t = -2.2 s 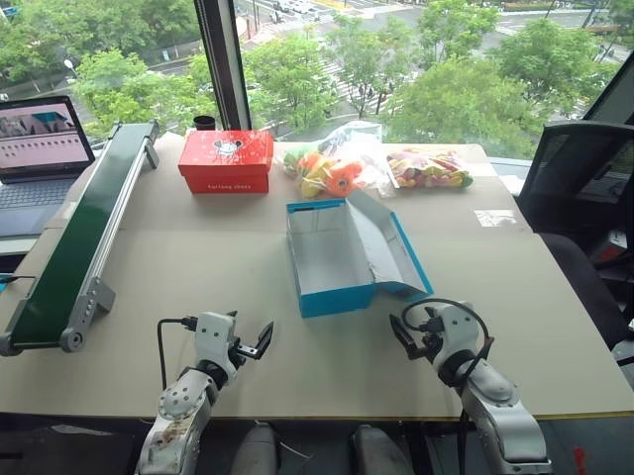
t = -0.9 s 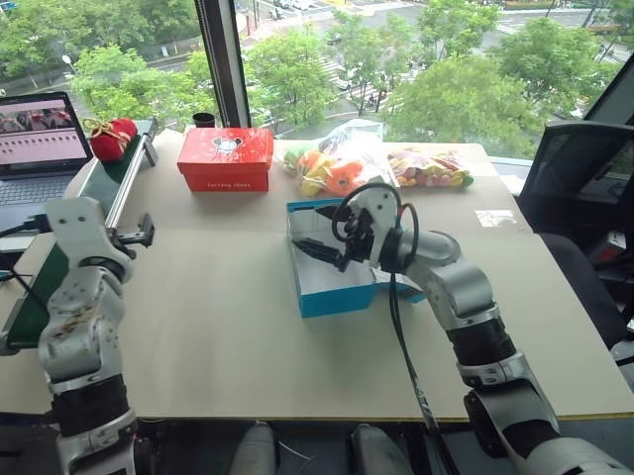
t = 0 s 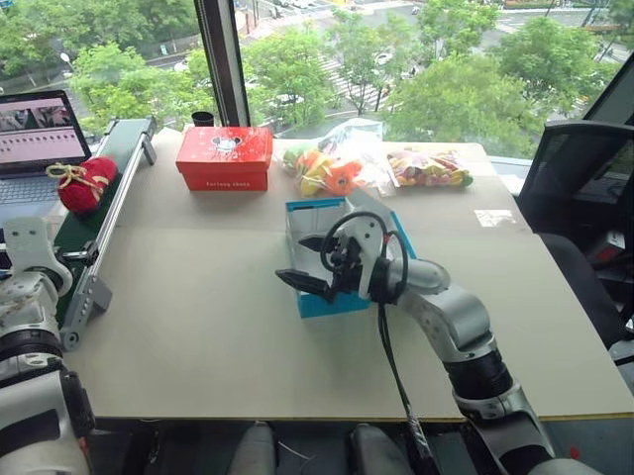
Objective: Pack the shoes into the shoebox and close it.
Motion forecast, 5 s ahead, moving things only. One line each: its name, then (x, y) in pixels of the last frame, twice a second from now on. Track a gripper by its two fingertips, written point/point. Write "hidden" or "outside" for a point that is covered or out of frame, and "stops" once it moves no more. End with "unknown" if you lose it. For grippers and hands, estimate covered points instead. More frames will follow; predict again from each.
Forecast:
red shoe with yellow laces: (87, 185) (65, 219) (69, 230) (139, 226) (245, 221) (332, 218) (335, 207) (334, 212) (340, 253) (341, 256) (336, 259)
left gripper: (50, 236)/(96, 241) (35, 241)/(81, 248) (42, 247)/(82, 249) (114, 241)/(146, 244) (217, 233)/(244, 242) (302, 228)/(325, 242) (301, 229)/(326, 247) (279, 244)/(306, 272) (265, 276)/(291, 310) (264, 282)/(294, 314) (204, 264)/(241, 285)
right gripper: (275, 272)/(298, 241) (284, 275)/(306, 244) (293, 268)/(317, 239) (311, 246)/(332, 223) (333, 216)/(349, 204) (351, 193)/(363, 190) (350, 180)/(362, 180) (343, 189)/(353, 180) (337, 232)/(341, 212) (321, 221)/(326, 197) (285, 221)/(302, 194)

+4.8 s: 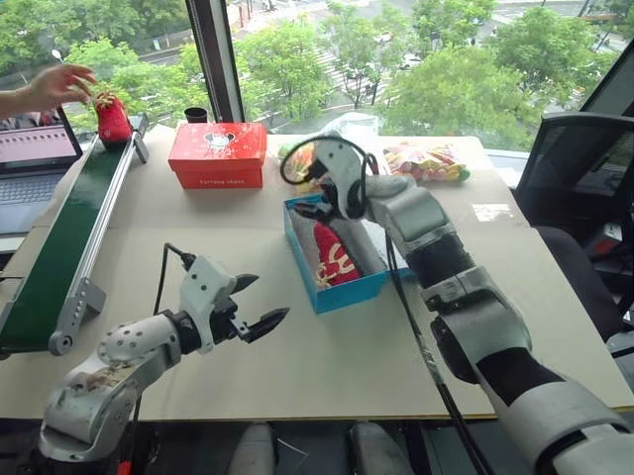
red shoe with yellow laces: (112, 121) (102, 142) (90, 171) (77, 199) (61, 232) (62, 239) (145, 152) (299, 131) (315, 146) (320, 156) (321, 165)
left gripper: (260, 277)/(289, 309) (122, 243)/(167, 248) (60, 232)/(107, 236) (48, 235)/(95, 238) (45, 235)/(91, 238) (44, 244)/(73, 245) (130, 163)/(155, 161) (281, 140)/(301, 142) (298, 155)/(317, 157) (304, 164)/(323, 166) (305, 172)/(324, 175)
right gripper: (293, 207)/(307, 178) (272, 242)/(293, 219) (275, 254)/(297, 226) (278, 252)/(302, 223) (289, 251)/(313, 222) (292, 254)/(316, 225) (291, 206)/(317, 195) (320, 176)/(335, 173) (325, 180)/(339, 177) (336, 179)/(348, 177) (334, 173)/(347, 172)

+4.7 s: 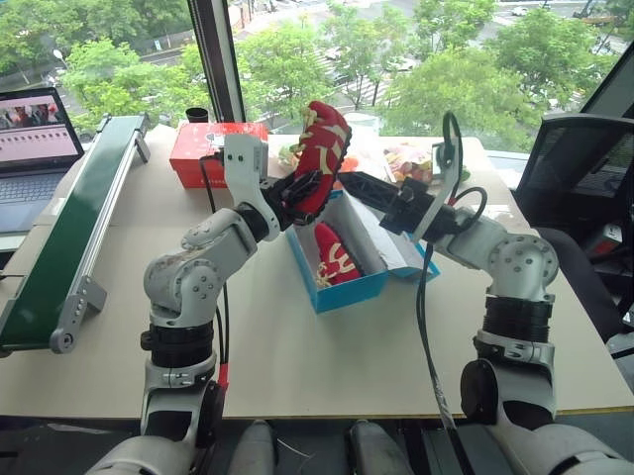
red shoe with yellow laces: (336, 259) (336, 259) (336, 259) (336, 259) (337, 260) (345, 265) (354, 271) (359, 270) (366, 269) (371, 268) (376, 266)
red shoe with yellow laces: (319, 162) (322, 167) (325, 171) (328, 164) (327, 182) (322, 244) (323, 263) (331, 263) (338, 262) (343, 257) (348, 251)
blue shoebox with hinged lid: (345, 251) (345, 251) (345, 251) (345, 251) (345, 251) (346, 255) (348, 261) (352, 260) (356, 258) (361, 255) (365, 253)
left gripper: (302, 169)/(322, 172) (306, 175)/(326, 178) (311, 180)/(330, 183) (292, 185)/(318, 193) (241, 203)/(278, 223) (212, 227)/(247, 253) (210, 232)/(247, 255) (212, 231)/(249, 253) (215, 228)/(252, 251) (219, 228)/(257, 251) (224, 228)/(261, 251)
right gripper: (337, 175)/(349, 174) (333, 171)/(345, 170) (329, 168)/(342, 166) (329, 156)/(341, 153) (329, 173)/(339, 168) (320, 234)/(327, 224) (318, 255)/(323, 241) (326, 257)/(330, 245) (331, 258)/(335, 244) (336, 254)/(343, 234) (342, 250)/(350, 224)

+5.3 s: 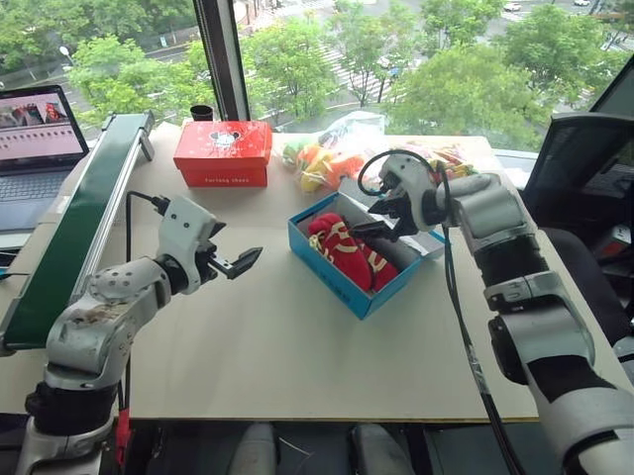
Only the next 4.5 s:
blue shoebox with hinged lid: (360, 250) (359, 250) (366, 249) (354, 248) (357, 248) (361, 243) (359, 240) (349, 252) stops
left gripper: (227, 224)/(263, 247) (231, 235)/(263, 263) (262, 241)/(286, 275) (283, 239)/(302, 276) (273, 234)/(292, 271) (270, 231)/(290, 267) (267, 228)/(289, 264) (265, 230)/(287, 265) (257, 239)/(282, 274) (256, 242)/(281, 276)
right gripper: (350, 231)/(369, 210) (326, 229)/(332, 223) (371, 175)/(379, 170) (425, 287)/(434, 284) (417, 271)/(424, 269) (424, 238)/(430, 234) (412, 213)/(418, 209) (344, 216)/(351, 213) (325, 238)/(332, 233) (324, 237)/(331, 233)

